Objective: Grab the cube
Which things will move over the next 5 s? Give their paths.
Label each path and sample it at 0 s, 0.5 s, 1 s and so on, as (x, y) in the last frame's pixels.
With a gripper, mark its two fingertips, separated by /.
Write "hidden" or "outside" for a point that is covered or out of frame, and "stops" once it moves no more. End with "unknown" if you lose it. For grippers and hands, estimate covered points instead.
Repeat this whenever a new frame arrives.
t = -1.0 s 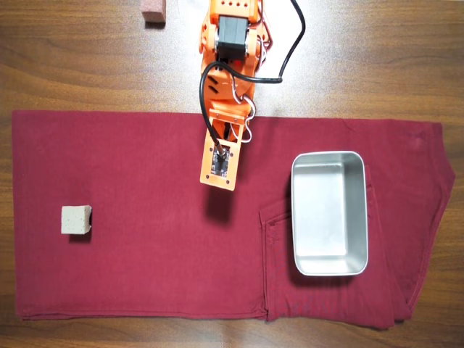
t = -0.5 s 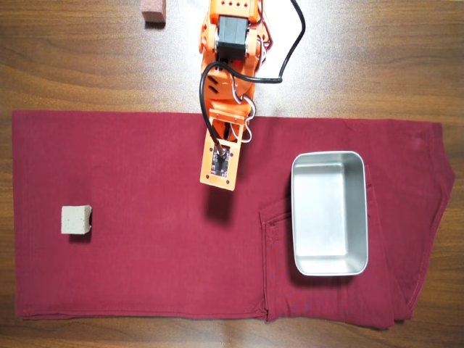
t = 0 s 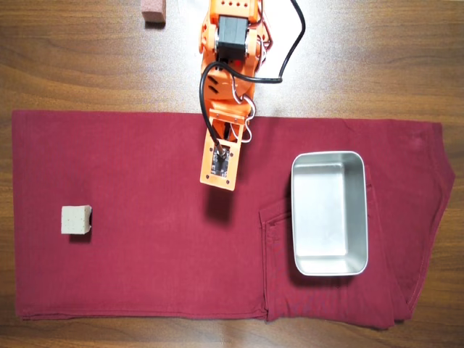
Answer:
beige cube: (76, 220) (76, 220) (76, 220) hidden hidden hidden hidden (309, 221) stops
orange robot gripper: (223, 146)/(229, 148) (194, 168)/(203, 171) (68, 199)/(99, 230) (64, 222)/(90, 265) (68, 219)/(96, 257) (148, 221)/(179, 243) (228, 224)/(261, 229) (308, 226)/(344, 215) (276, 196)/(300, 190) (243, 167)/(256, 164) (224, 148)/(230, 149)

